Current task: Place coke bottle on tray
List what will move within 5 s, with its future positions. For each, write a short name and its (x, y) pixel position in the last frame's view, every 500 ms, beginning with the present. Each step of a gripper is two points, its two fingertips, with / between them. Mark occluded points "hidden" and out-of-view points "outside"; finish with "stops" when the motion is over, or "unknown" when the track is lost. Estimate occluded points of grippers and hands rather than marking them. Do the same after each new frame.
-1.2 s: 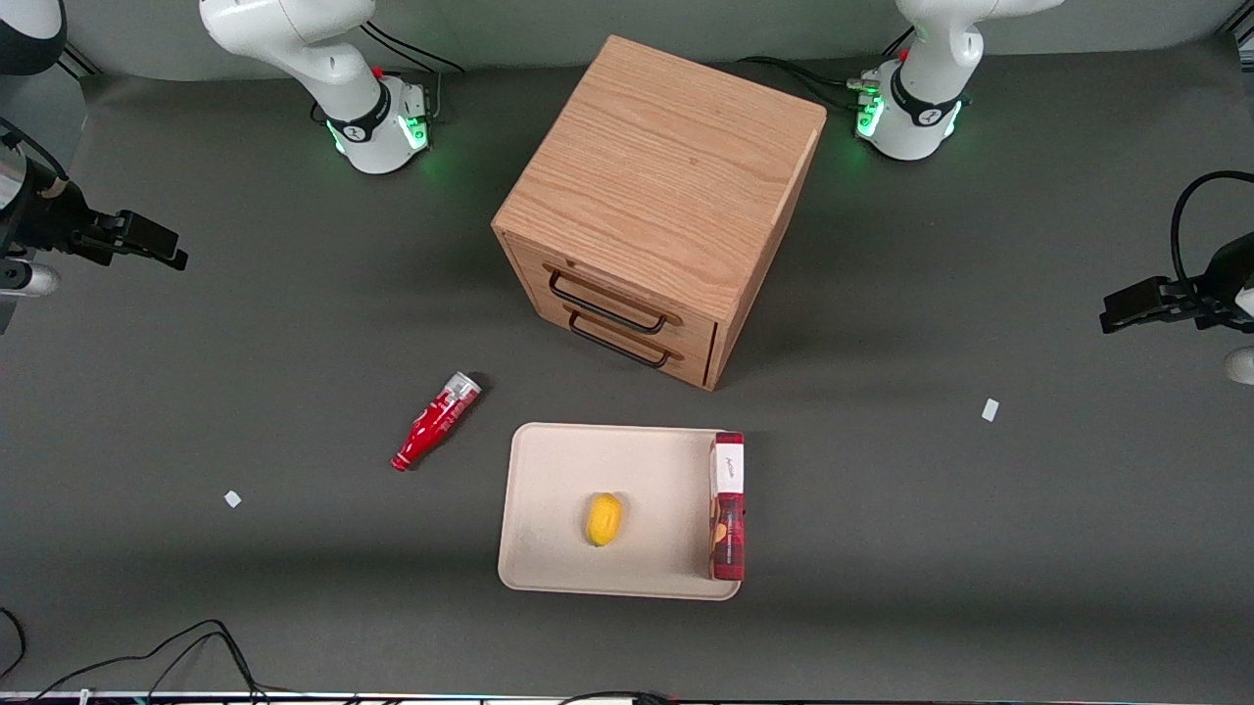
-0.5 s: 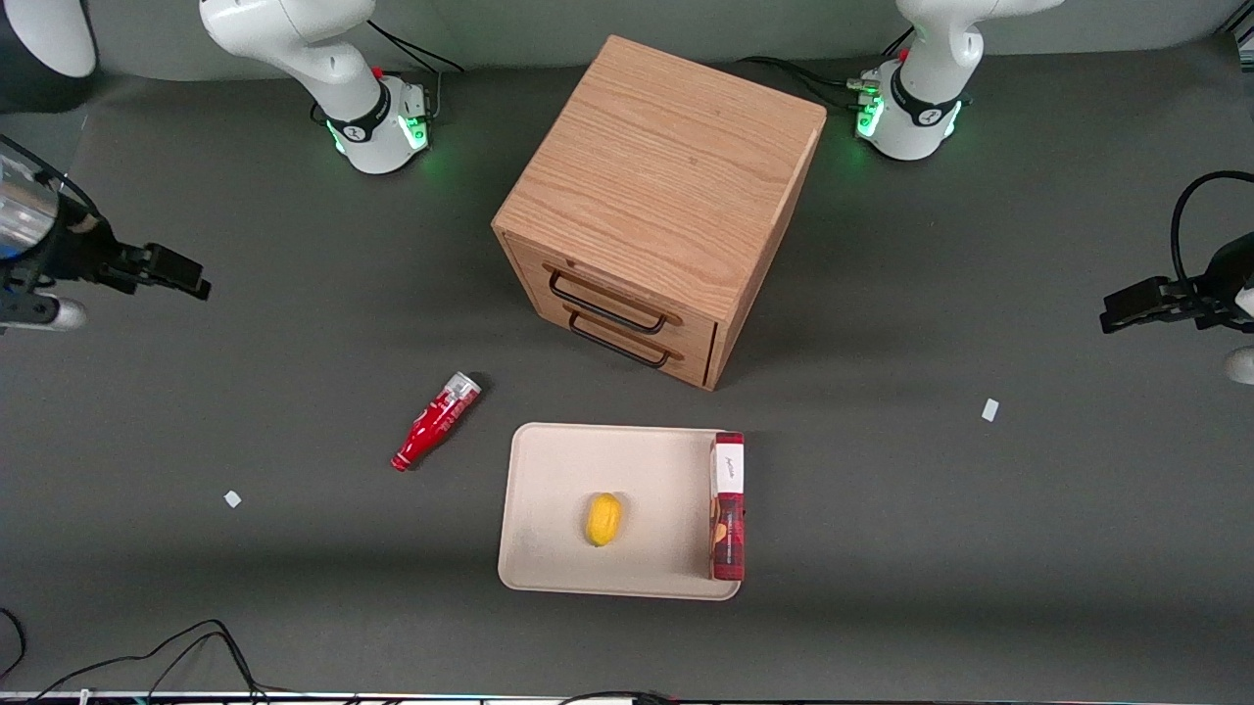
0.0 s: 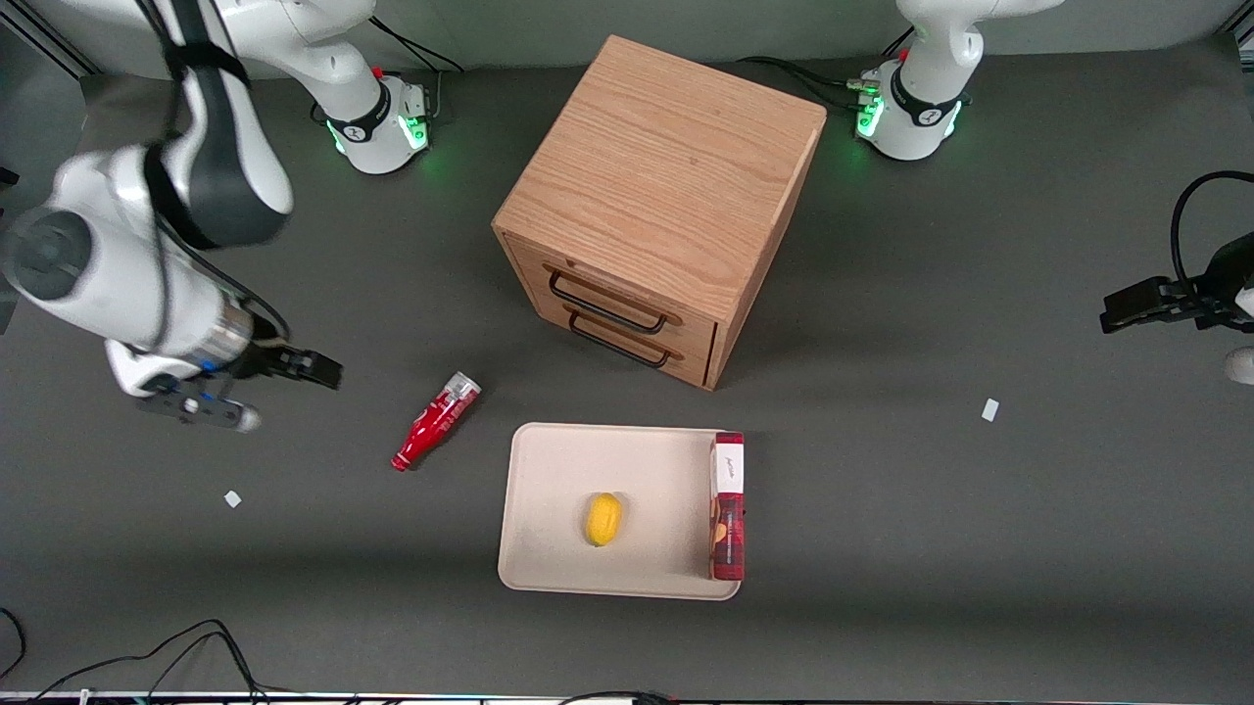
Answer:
red coke bottle: (437, 419) (437, 419) (437, 419) (436, 419) (430, 419) (412, 428) (397, 452) (457, 483) (514, 498) (536, 504) (543, 505)
gripper: (278, 372)/(337, 384) (365, 409)/(414, 428) (402, 413)/(446, 434) (414, 415)/(454, 435) (422, 422)/(447, 434) (398, 422)/(425, 436) (378, 456)/(412, 467) (445, 487)/(482, 488) (503, 503)/(535, 502) (525, 512)/(556, 510) (524, 515)/(559, 513)

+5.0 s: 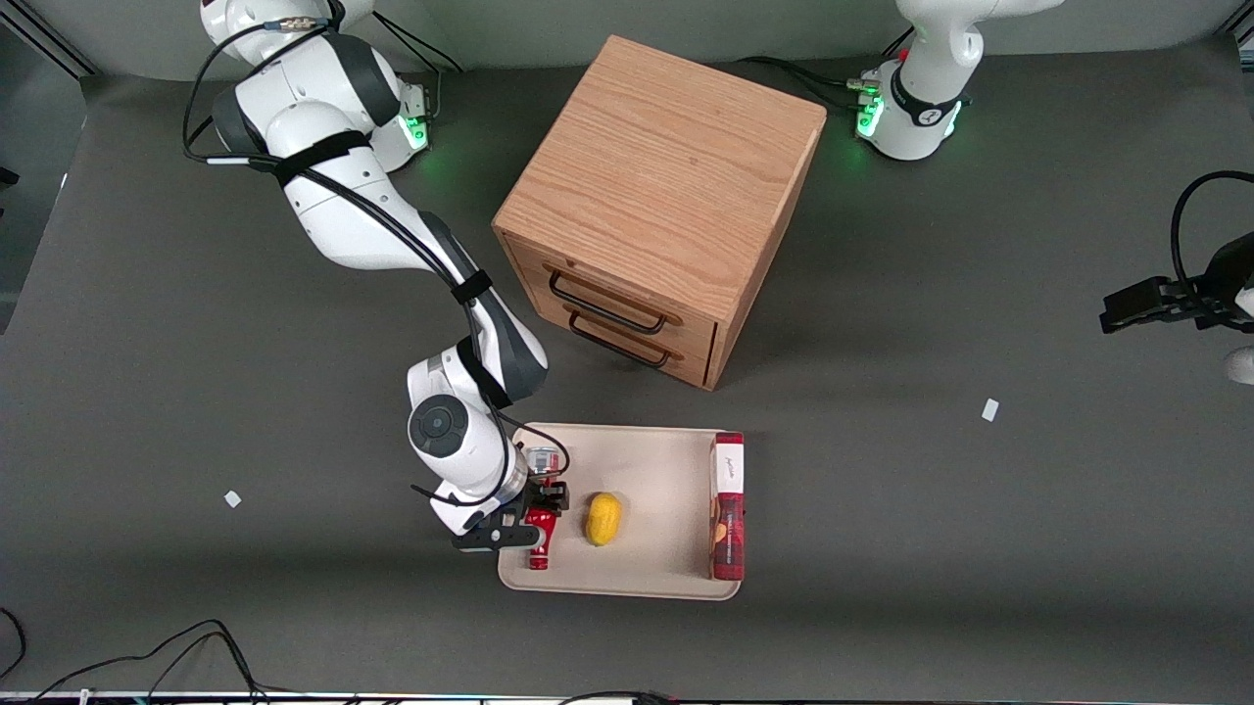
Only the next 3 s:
red coke bottle: (543, 505) (551, 507) (553, 507) (564, 507) stops
gripper: (524, 515)/(559, 513) (514, 514)/(566, 511) (514, 516)/(567, 513) (470, 527)/(526, 525) (341, 461)/(404, 462) (213, 377)/(275, 381) (157, 284)/(221, 287)

